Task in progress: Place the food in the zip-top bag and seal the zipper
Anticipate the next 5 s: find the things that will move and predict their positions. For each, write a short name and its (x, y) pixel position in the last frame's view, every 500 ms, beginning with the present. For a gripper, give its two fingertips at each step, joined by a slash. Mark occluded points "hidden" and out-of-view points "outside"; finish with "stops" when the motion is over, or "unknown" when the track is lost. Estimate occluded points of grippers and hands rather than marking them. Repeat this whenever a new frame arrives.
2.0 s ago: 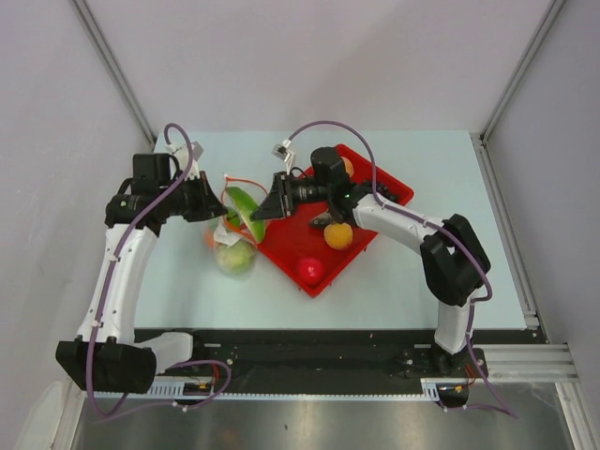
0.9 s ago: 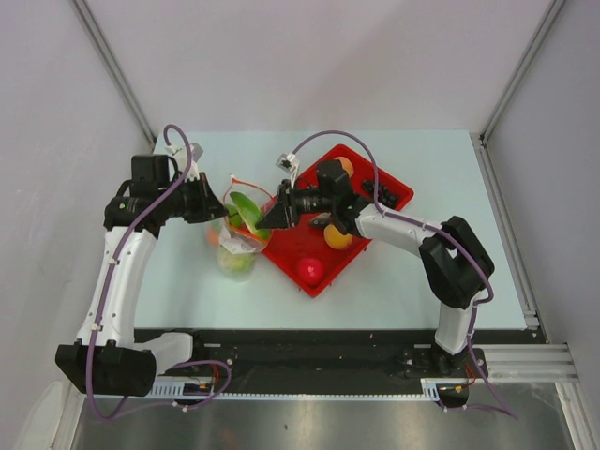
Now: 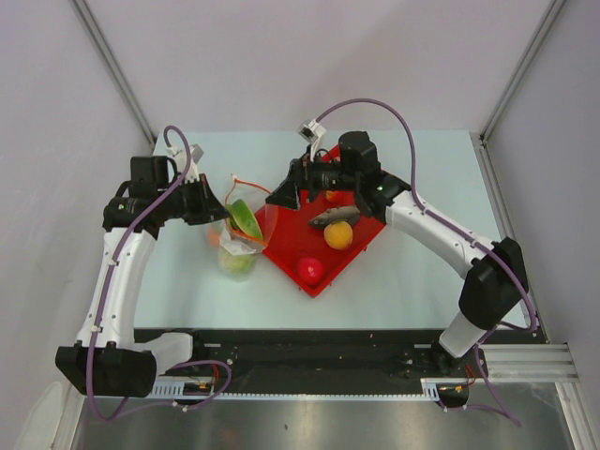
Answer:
clear zip-top bag with orange zipper: (240, 226) (240, 227) (238, 230) (239, 234) (235, 235) stops
long green vegetable: (245, 219) (245, 220) (239, 226) (243, 232) (241, 233) (241, 233) (241, 233) (241, 233) (238, 233) stops
yellow-orange citrus fruit: (338, 235) (338, 235) (338, 235) (338, 235) (338, 235) (336, 238) (312, 209) (262, 210) (244, 234) (245, 238) (244, 241)
pale green cabbage: (237, 260) (238, 262) (241, 264) (238, 270) stops
small green striped melon: (234, 224) (229, 223) (224, 227) (223, 234) (221, 237) (221, 237) (221, 237) (221, 238) (219, 240) stops
robot's left gripper: (229, 213)/(229, 213) (223, 215)/(223, 215) (210, 217)/(210, 217) (214, 221)/(214, 221) (216, 220)/(216, 220) stops
robot's right gripper: (266, 200)/(279, 187) (270, 224)/(272, 223) (260, 215)/(260, 215) (274, 222)/(289, 210) (327, 227)/(348, 211) (329, 245)/(347, 229) (311, 221)/(325, 206) (245, 208)/(255, 187) (239, 230)/(252, 205) (314, 184)/(338, 171) (333, 187)/(357, 180)

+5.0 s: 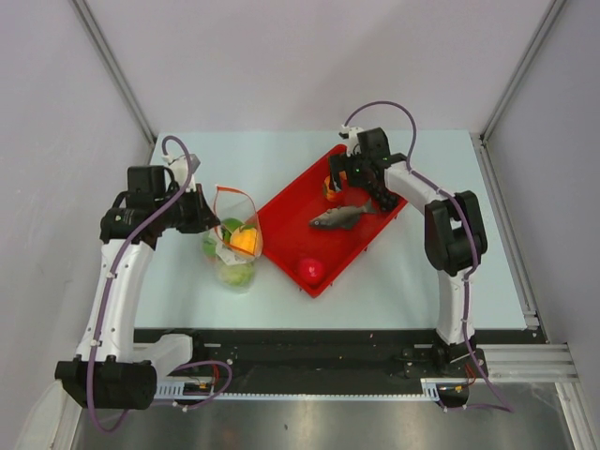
yellow-orange citrus fruit: (244, 241) (243, 241) (243, 241) (244, 241) (247, 243) (247, 245) (247, 245) (247, 246) (247, 249) (249, 253) (250, 257)
red-orange tomato: (333, 188) (331, 188) (327, 163) (281, 174) (248, 233) (246, 240) (246, 241) (246, 241) (232, 235) (232, 227) (244, 228)
small green striped melon: (217, 243) (215, 244) (215, 244) (217, 244) (217, 246) (218, 247) (218, 247) (218, 247) (212, 254) (215, 250) (222, 249)
robot's left gripper: (219, 221)/(219, 221) (218, 222)/(218, 222) (218, 222)/(218, 222) (218, 222)/(218, 222) (218, 223)/(218, 223) (218, 225)/(218, 225) (219, 225)/(219, 225) (219, 225)/(219, 225) (219, 227)/(219, 227) (219, 227)/(219, 227) (218, 234)/(218, 234)
robot's right gripper: (330, 187)/(355, 179) (324, 195)/(343, 188) (328, 171)/(339, 166) (265, 189)/(272, 178) (244, 215)/(248, 209) (245, 208)/(258, 191) (250, 247)/(256, 218) (246, 251)/(252, 225) (243, 237)/(246, 227) (240, 234)/(243, 220) (243, 213)/(258, 186)

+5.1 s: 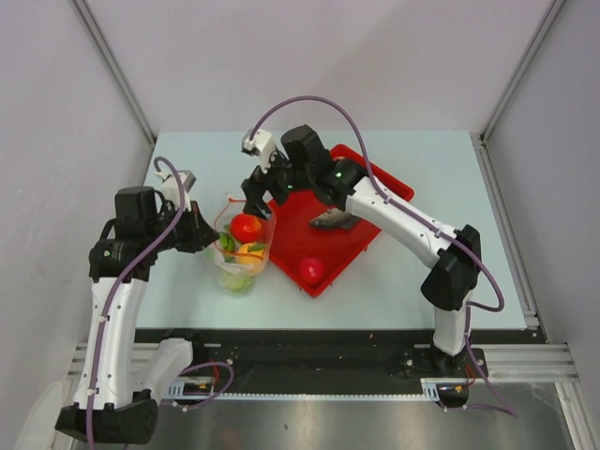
clear zip-top bag with orange zipper: (241, 245) (247, 249) (255, 249) (249, 253) (257, 264) (257, 265) (255, 264) (251, 262) stops
long green vegetable: (235, 238) hidden hidden (244, 231) (236, 243) (236, 247) (233, 247) (228, 248) stops
yellow-orange citrus fruit: (250, 257) (258, 262) (265, 267) (263, 267) (278, 271) (278, 270) (276, 268) (272, 262) (271, 259) stops
red-orange tomato: (246, 228) (251, 234) (259, 238) (254, 241) (257, 255) (257, 258) (255, 257) (252, 255) (251, 254) stops
pale green cabbage: (236, 278) (239, 282) (242, 282) (240, 272) (251, 284) stops
small green striped melon: (223, 248) (225, 254) (230, 259) (227, 246) (230, 269) (229, 273) stops
small orange pumpkin-like food: hidden hidden hidden (226, 234) (219, 258) (217, 262) (215, 262) (210, 265) (208, 269) stops
robot's left gripper: (218, 234)/(218, 234) (227, 235)/(227, 235) (232, 226)/(246, 236) (201, 202)/(218, 220) (219, 214)/(227, 229) (233, 236)/(234, 237) (229, 234)/(229, 234) stops
robot's right gripper: (244, 211)/(260, 184) (250, 215)/(255, 206) (253, 206)/(253, 206) (240, 214)/(240, 214) (234, 230)/(234, 230) (234, 236)/(234, 236) (252, 246)/(244, 213) (229, 234)/(232, 206) (224, 235)/(226, 223) (222, 236)/(224, 224) (221, 230)/(221, 227)

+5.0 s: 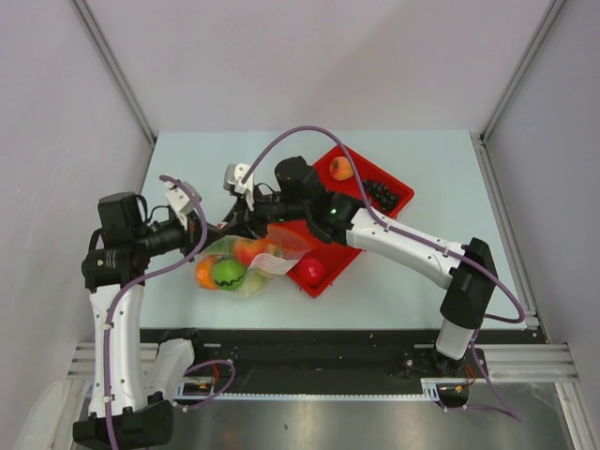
clear zip-top bag with orange zipper: (249, 261) (249, 261) (247, 262) (254, 262) (261, 264) (257, 262) (251, 262) (251, 253) (256, 247) (262, 245) (275, 289)
long green vegetable: (224, 247) (223, 248) (220, 255) (229, 255) (233, 253) (232, 251) (227, 251) (225, 242) (228, 234) (234, 234) hidden
yellow-orange citrus fruit: (269, 258) (268, 261) (264, 268) (268, 272) (274, 275) (270, 272) (267, 271) (270, 263) (275, 258) (282, 257) (302, 284)
red-orange tomato: (249, 250) (249, 249) (246, 248) (251, 249) (257, 251) (254, 250) (250, 249) (250, 242) (253, 237) (257, 235) (270, 280)
pale green cabbage: (248, 281) (247, 280) (244, 283) (249, 283) (254, 285) (253, 282) (251, 284) (254, 276) (258, 270) (266, 272) (296, 305)
small green striped melon: (228, 274) (228, 274) (232, 278) (234, 276) (237, 277) (236, 276) (234, 278) (233, 270) (235, 262) (241, 262) (268, 308)
small orange pumpkin-like food: (208, 272) (207, 272) (207, 280) (212, 276) (217, 275) (213, 274) (210, 279) (211, 270) (216, 259) (222, 261) (252, 304)
robot's left gripper: (225, 232)/(225, 232) (226, 229)/(226, 229) (226, 225)/(226, 225) (221, 223)/(234, 244) (236, 236)/(239, 242) (237, 238)/(237, 238) (234, 234)/(234, 234) (227, 223)/(227, 223) (221, 215)/(221, 215) (219, 209)/(219, 209) (216, 209)/(216, 209)
robot's right gripper: (221, 231)/(221, 225) (229, 227)/(229, 227) (246, 228)/(246, 228) (235, 232)/(235, 232) (234, 235)/(234, 235) (239, 234)/(239, 234) (251, 231)/(251, 231) (273, 228)/(273, 228) (301, 234)/(301, 234) (329, 235)/(329, 235) (330, 255)/(330, 255)

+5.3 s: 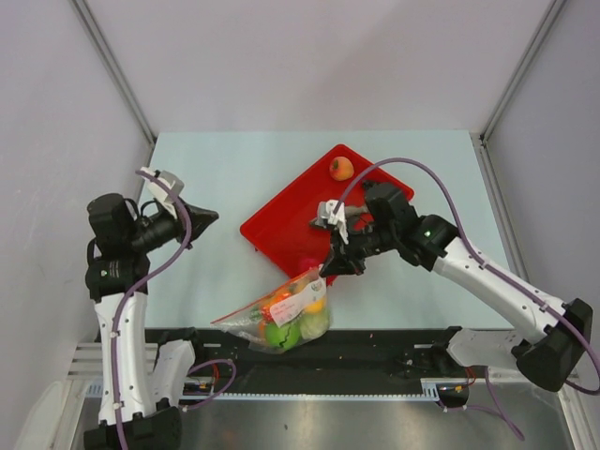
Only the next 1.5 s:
clear zip-top bag with orange zipper: (282, 314) (277, 297) (273, 280) (269, 267)
yellow-orange citrus fruit: (312, 300) (304, 292) (297, 285) (291, 280)
red-orange tomato: (277, 306) (272, 286) (268, 267) (265, 252)
pale green cabbage: (313, 323) (301, 315) (288, 306) (278, 299)
small green striped melon: (282, 334) (271, 316) (260, 297) (251, 282)
robot's left gripper: (217, 213)/(217, 213) (198, 202)/(224, 215) (194, 209)/(220, 215) (175, 206)/(206, 207)
robot's right gripper: (320, 271)/(320, 271) (331, 227)/(331, 227) (320, 259)/(323, 256) (353, 221)/(371, 210)

